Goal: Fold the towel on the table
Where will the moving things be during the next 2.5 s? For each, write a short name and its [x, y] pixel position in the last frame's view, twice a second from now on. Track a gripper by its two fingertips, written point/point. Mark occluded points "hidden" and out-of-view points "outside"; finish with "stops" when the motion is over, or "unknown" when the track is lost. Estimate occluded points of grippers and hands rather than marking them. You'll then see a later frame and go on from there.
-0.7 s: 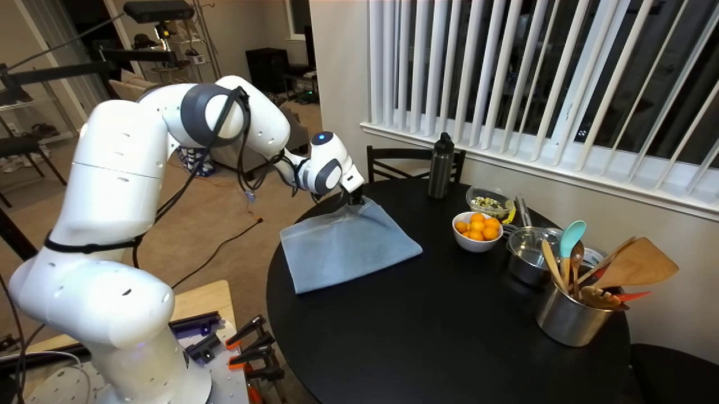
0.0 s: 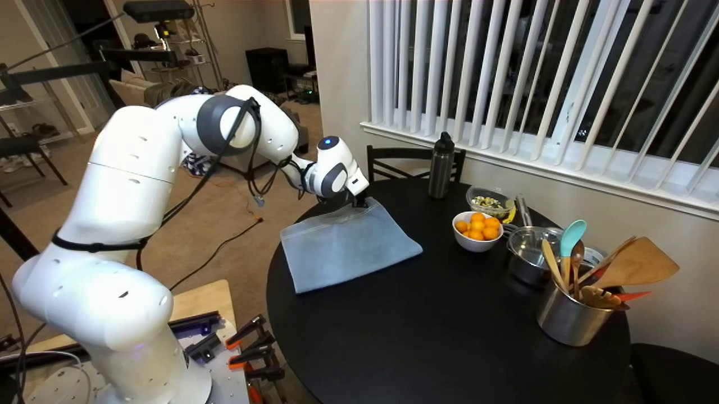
gripper: [367, 207]/[368, 203] [362, 208]/[365, 194] [346, 211]/[349, 191] [334, 219]/[337, 198] stops

